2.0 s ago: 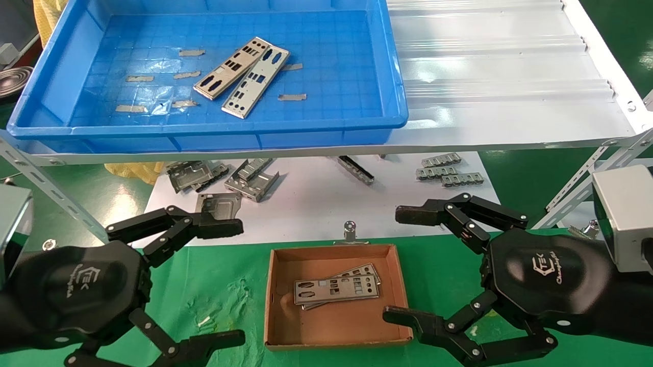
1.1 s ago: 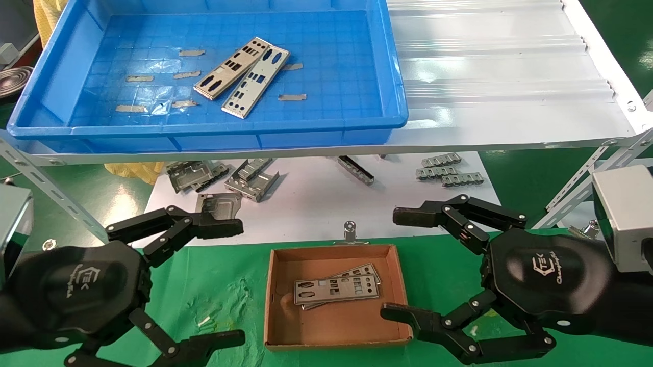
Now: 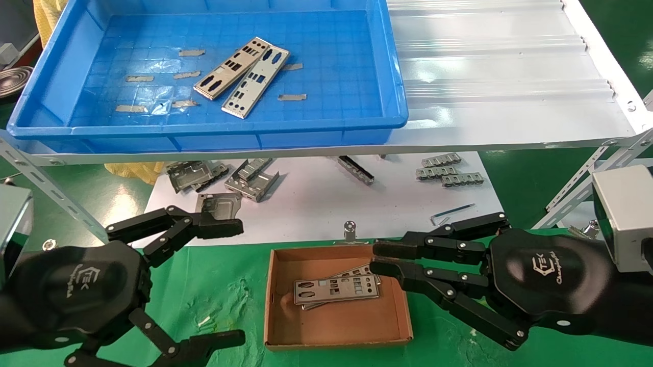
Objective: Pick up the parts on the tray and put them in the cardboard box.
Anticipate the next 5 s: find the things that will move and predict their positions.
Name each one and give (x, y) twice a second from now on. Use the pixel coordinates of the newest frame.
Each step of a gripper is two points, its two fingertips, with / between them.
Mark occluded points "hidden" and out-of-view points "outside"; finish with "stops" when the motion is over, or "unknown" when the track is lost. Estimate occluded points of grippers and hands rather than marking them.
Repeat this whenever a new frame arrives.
robot's left gripper: (231, 322)/(231, 232) (231, 322)/(231, 232) (231, 322)/(231, 232) (231, 322)/(231, 232) (231, 320)/(230, 231) (254, 190)/(237, 127) (276, 64)/(248, 26) (273, 52)/(241, 24) (280, 64)/(250, 37) (285, 73)/(255, 47) (281, 72)/(255, 49)
robot's right gripper: (373, 270)/(376, 243) (373, 259)/(373, 253) (373, 258)/(373, 254) (373, 258)/(373, 253) (373, 258)/(373, 253) (373, 260)/(373, 252) (374, 275)/(377, 239) (381, 299)/(388, 222) (388, 313)/(395, 214) stops

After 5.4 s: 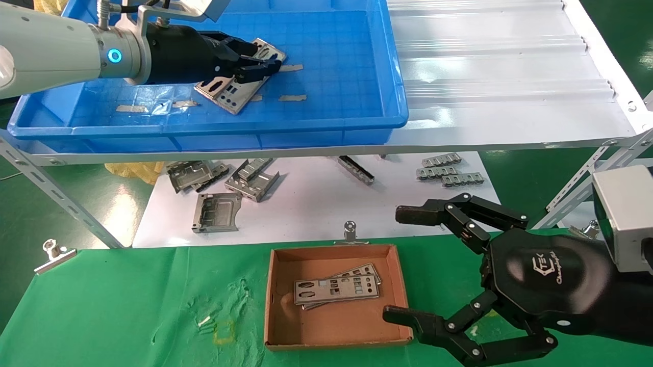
silver metal I/O shield plate: (251, 79) (258, 74) (262, 74) (264, 78) stops
robot's left gripper: (276, 66)/(259, 51) (270, 47)/(259, 38) (268, 23)/(266, 21) (283, 59)/(281, 56) (284, 62)/(275, 50) (287, 68)/(266, 44) (295, 72)/(266, 46) (294, 79)/(264, 54) (290, 80)/(261, 54) (286, 78)/(259, 54) (285, 78)/(266, 61)

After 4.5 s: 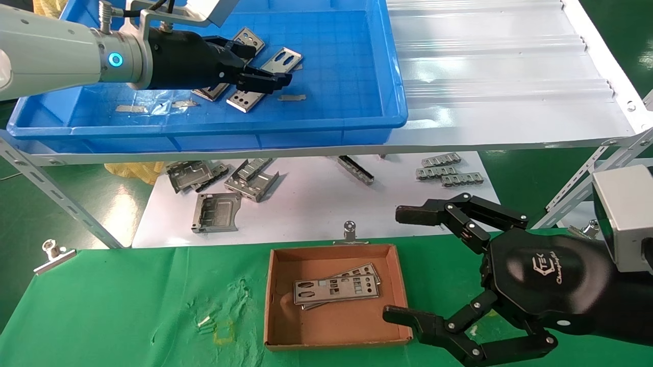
silver metal I/O shield plate: (264, 79) (266, 82) (265, 80) (261, 47) (288, 55) (316, 178) (327, 272) (333, 285) (330, 280) stops
robot's left gripper: (286, 78)/(259, 54) (285, 78)/(266, 61) (281, 70)/(270, 60) (280, 32)/(269, 22) (301, 27)/(292, 13) (321, 146)/(319, 124) (334, 271)/(335, 252) (345, 287)/(345, 270) (344, 283)/(344, 262) (341, 284)/(337, 249) (337, 285)/(330, 238)

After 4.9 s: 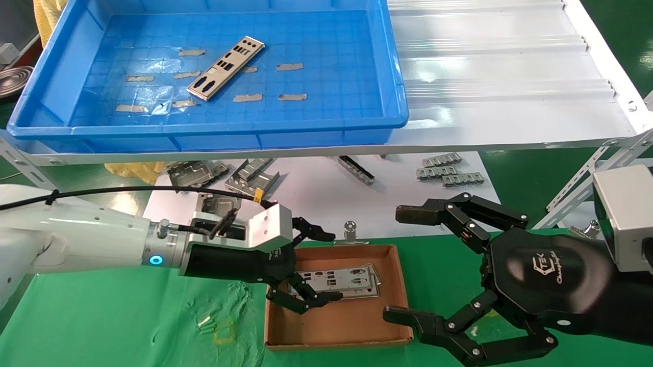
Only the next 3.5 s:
robot's left gripper: (337, 286)/(331, 241) (328, 275)/(318, 225) (303, 265)/(293, 211) (270, 273)/(261, 209) (234, 315)/(233, 228) (227, 330)/(228, 236) (229, 324)/(230, 234) (230, 323)/(230, 233)

